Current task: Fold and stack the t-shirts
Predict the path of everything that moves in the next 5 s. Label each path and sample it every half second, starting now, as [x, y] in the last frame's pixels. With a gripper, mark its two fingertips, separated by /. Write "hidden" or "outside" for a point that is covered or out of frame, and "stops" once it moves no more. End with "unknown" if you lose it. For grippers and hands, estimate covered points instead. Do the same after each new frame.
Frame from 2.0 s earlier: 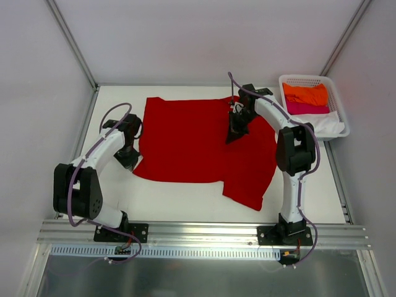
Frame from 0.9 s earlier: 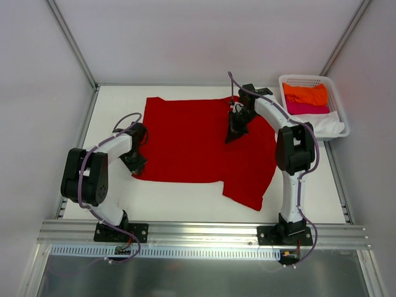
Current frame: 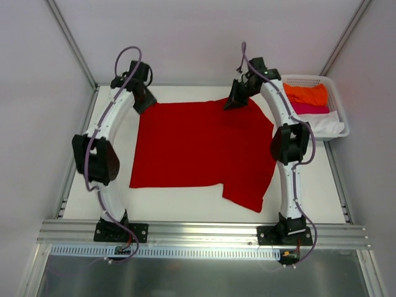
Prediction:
robot's left gripper: [145, 112]/[151, 107] [141, 116]/[157, 105] [145, 110]/[161, 98] [140, 102]/[152, 88] [137, 111]/[150, 98] [137, 114]/[151, 102] [137, 104]/[151, 92] [139, 105]/[152, 94] [145, 100]/[149, 96] [145, 101]/[148, 98] [137, 104]/[143, 99]
robot's right gripper: [225, 109]/[225, 110] [242, 101]/[250, 105] [241, 90]/[250, 94] [254, 76]/[261, 84] [243, 101]/[252, 107] [246, 104]/[256, 109] [246, 100]/[256, 104] [241, 103]/[251, 108] [246, 104]/[248, 106] stops

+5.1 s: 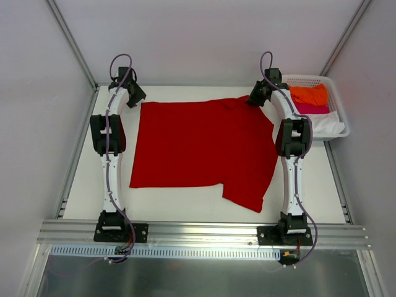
red t-shirt: [207, 149] [207, 149] [207, 149] [207, 149] [207, 149] [207, 148] [207, 149] [207, 150] [207, 155] [207, 157] [207, 159]
robot's left gripper: [137, 105]/[143, 99] [141, 104]/[146, 100] [141, 106]/[144, 103] [139, 106]/[145, 102] [139, 105]/[145, 100] [144, 104]/[145, 102] [146, 106]/[147, 106] [141, 113]/[141, 113] [137, 111]/[137, 111] [136, 115]/[137, 115] [137, 124]/[138, 124]
robot's right gripper: [246, 103]/[248, 104] [247, 103]/[249, 104] [247, 102]/[249, 103] [248, 103]/[249, 104] [249, 103]/[250, 103] [249, 100]/[250, 100] [250, 100]/[250, 100] [253, 103]/[253, 103] [248, 115]/[248, 115] [250, 118]/[250, 118] [252, 133]/[253, 133]

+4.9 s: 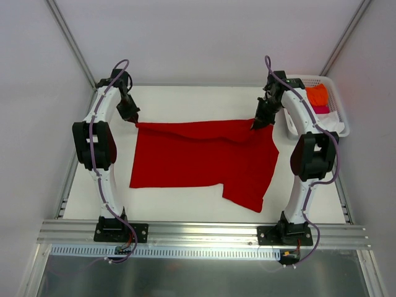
red t-shirt: [207, 158] [207, 159] [207, 159] [207, 159] [207, 158] [207, 158] [206, 157] [204, 152] [201, 147] stops
robot's left gripper: [137, 123]/[137, 122] [139, 129]/[143, 128] [133, 125]/[153, 118] [151, 122]/[162, 117] [156, 128]/[156, 128] [158, 135]/[158, 135] [159, 133]/[159, 133] [157, 130]/[157, 130] [149, 122]/[149, 122] [136, 99]/[154, 87] [132, 153]/[154, 146]
robot's right gripper: [252, 130]/[252, 130] [255, 139]/[256, 139] [247, 133]/[268, 140] [242, 126]/[255, 131] [245, 129]/[245, 129] [239, 132]/[239, 132] [237, 133]/[237, 133] [234, 128]/[234, 128] [230, 122]/[230, 122] [229, 91]/[238, 98] [237, 141]/[253, 145]

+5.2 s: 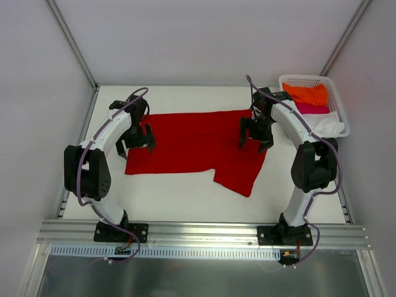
robot's left gripper: [127, 159]/[149, 153] [118, 182]/[140, 179] [122, 175]/[144, 171] [122, 173]/[143, 169] [123, 168]/[144, 163] [126, 174]/[147, 169] [126, 173]/[147, 168] [127, 173]/[145, 169] [116, 171]/[137, 167] [121, 177]/[140, 170] [134, 172]/[138, 170]
robot's right gripper: [240, 150]/[258, 153] [242, 174]/[260, 177] [238, 174]/[256, 179] [241, 181]/[258, 186] [242, 185]/[260, 191] [239, 185]/[256, 191] [242, 189]/[251, 192] [246, 192]/[246, 192] stops

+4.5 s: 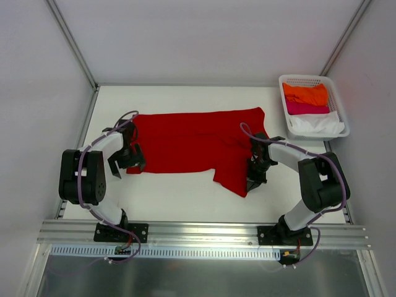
red t-shirt: [200, 146] [200, 146] [200, 144] [198, 142] [197, 142] [197, 142] [197, 143] [198, 143] [199, 136] [197, 133] [196, 130]
robot's left gripper: [122, 177]/[140, 170] [134, 172]/[138, 170] [129, 163]/[132, 162] [132, 146]/[134, 145] [122, 169]/[135, 165] [122, 173]/[134, 170] [128, 170]/[130, 170] [128, 168]/[129, 168] [132, 143]/[133, 143] [133, 142]/[134, 142] [132, 133]/[133, 132]
robot's right gripper: [246, 191]/[246, 191] [246, 190]/[246, 190] [244, 180]/[244, 180] [241, 164]/[241, 164] [241, 159]/[241, 159] [242, 163]/[242, 163] [243, 166]/[243, 166] [245, 164]/[245, 164] [247, 143]/[247, 143] [247, 129]/[247, 129] [252, 124]/[252, 124]

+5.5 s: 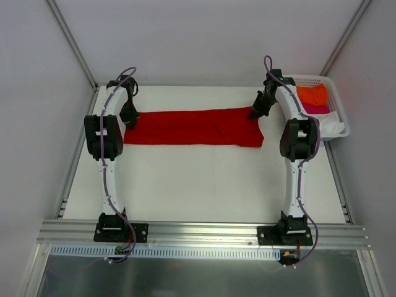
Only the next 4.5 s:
robot's left gripper: [131, 129]/[132, 129] [126, 128]/[138, 124] [123, 123]/[141, 116] [149, 119]/[149, 118] [150, 128]/[150, 128] [151, 131]/[152, 131] [150, 137]/[151, 137] [149, 141]/[149, 141] [149, 142]/[149, 142] [149, 147]/[150, 146]
robot's right gripper: [250, 119]/[250, 119] [253, 118]/[253, 119] [247, 109]/[258, 117] [250, 109]/[250, 109] [238, 125]/[238, 125] [230, 131]/[230, 131] [229, 121]/[229, 121] [232, 118]/[232, 118] [242, 116]/[242, 116] [240, 124]/[240, 124]

